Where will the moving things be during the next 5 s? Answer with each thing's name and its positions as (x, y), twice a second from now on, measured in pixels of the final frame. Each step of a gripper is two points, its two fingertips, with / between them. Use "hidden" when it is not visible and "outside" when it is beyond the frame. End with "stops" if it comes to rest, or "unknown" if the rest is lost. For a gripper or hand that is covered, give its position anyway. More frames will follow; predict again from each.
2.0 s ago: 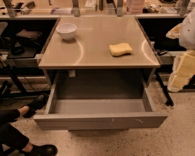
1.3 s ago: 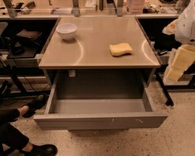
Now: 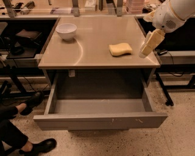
yellow sponge: (121, 49) (121, 49) (121, 49) (121, 49) (121, 49) (121, 49) (121, 49) (121, 49) (121, 49) (120, 51) (125, 47)
robot gripper with yellow fingers: (142, 56)/(144, 19) (138, 51)/(143, 17) (133, 46)/(139, 15) (128, 42)/(134, 13) (122, 45)/(125, 16) (122, 52)/(121, 24) (121, 55)/(120, 28) (122, 59)/(121, 35) (121, 59)/(120, 37) (121, 58)/(118, 43) (125, 54)/(123, 41)

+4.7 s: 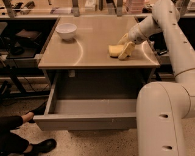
yellow sponge: (120, 51) (127, 45) (134, 39) (139, 35) (139, 38) (136, 53) (130, 74) (125, 87) (118, 90) (113, 93) (113, 95)
robot gripper with yellow fingers: (120, 58)/(118, 45) (127, 52)/(126, 39) (133, 47)/(134, 32) (137, 44)/(139, 29) (137, 47)/(139, 31) (134, 62)/(135, 45) (129, 83)/(129, 66) (124, 95)/(123, 80) (117, 97)/(117, 83) (113, 100)/(112, 87) (112, 102)/(112, 89)

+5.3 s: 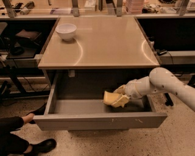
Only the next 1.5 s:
yellow sponge: (115, 99) (114, 98) (114, 97) (114, 95)
robot gripper with yellow fingers: (113, 105)/(113, 94) (113, 105)/(113, 93) (112, 103)/(113, 91) (112, 101)/(114, 89)

